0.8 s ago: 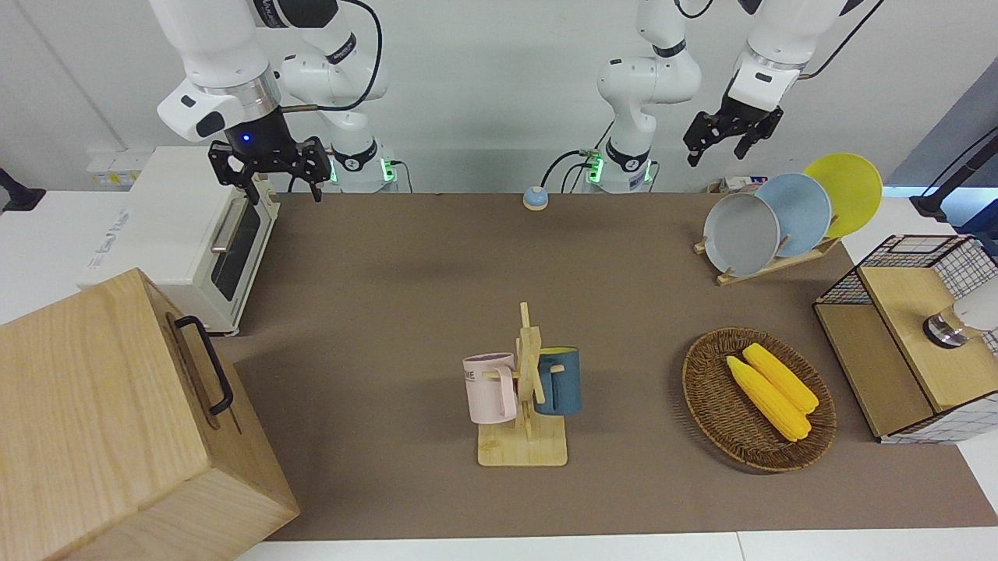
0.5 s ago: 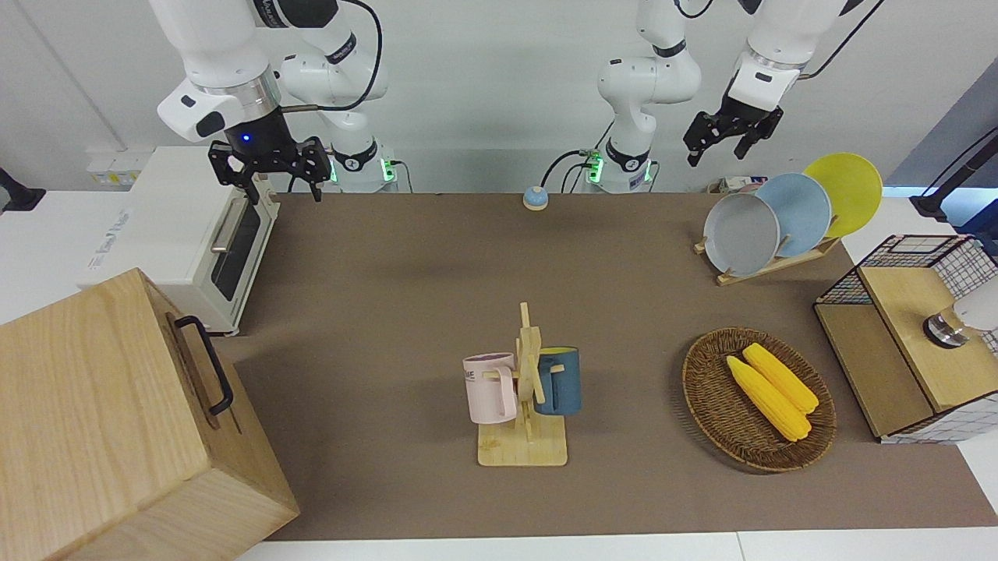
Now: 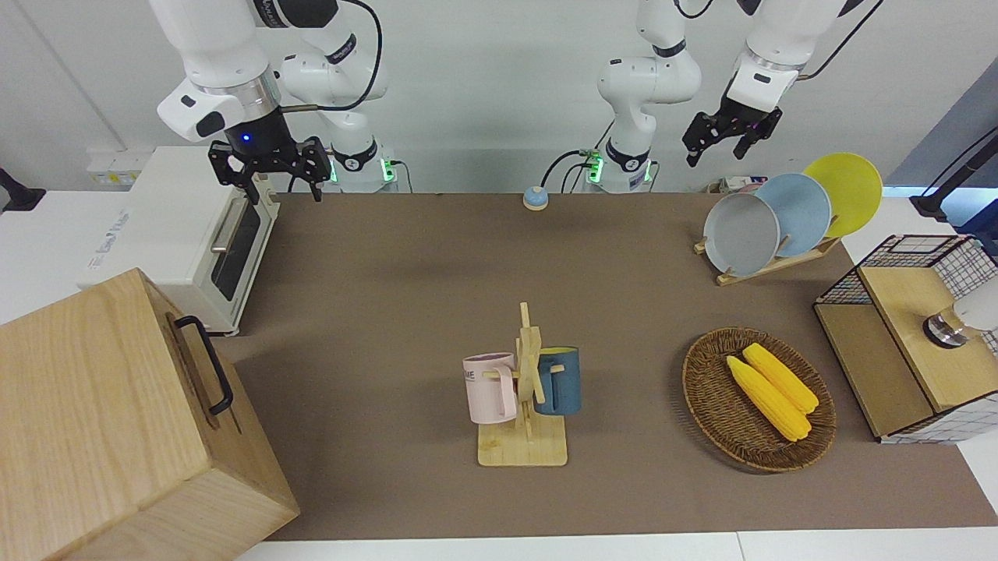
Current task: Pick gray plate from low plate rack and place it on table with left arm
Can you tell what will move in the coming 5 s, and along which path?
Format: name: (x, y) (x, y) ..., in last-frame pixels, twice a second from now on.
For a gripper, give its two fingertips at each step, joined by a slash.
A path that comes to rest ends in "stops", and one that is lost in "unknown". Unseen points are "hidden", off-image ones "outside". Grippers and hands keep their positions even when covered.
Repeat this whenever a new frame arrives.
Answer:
gray plate: (741, 234) (741, 234) (741, 234) (741, 234) (741, 234) (740, 234) (739, 234) (743, 230) (748, 214) (713, 211) (678, 208)
robot's left gripper: (693, 164)/(736, 156) (731, 163)/(774, 155) (751, 201)/(790, 193) (752, 211)/(792, 203) (749, 228)/(788, 221) (762, 229)/(769, 227) (763, 228)/(768, 228) (766, 224)/(771, 223) (775, 197)/(780, 196) (751, 195)/(755, 195) (707, 198)/(711, 199)

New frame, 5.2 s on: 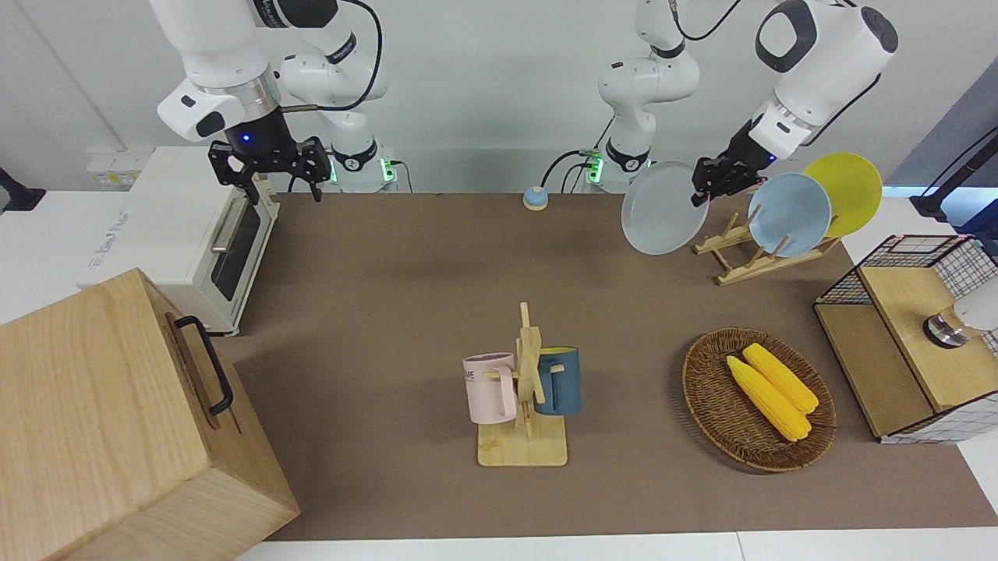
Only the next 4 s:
gray plate: (664, 207) (647, 228) (629, 249) (619, 258) (613, 261) (603, 266) stops
robot's left gripper: (695, 204)/(699, 205) (663, 233)/(667, 233) (652, 251)/(655, 251) (651, 260)/(655, 260) (638, 262)/(652, 264) (632, 261)/(665, 267) (641, 264)/(680, 266) (657, 241)/(700, 244) (675, 215)/(721, 216)

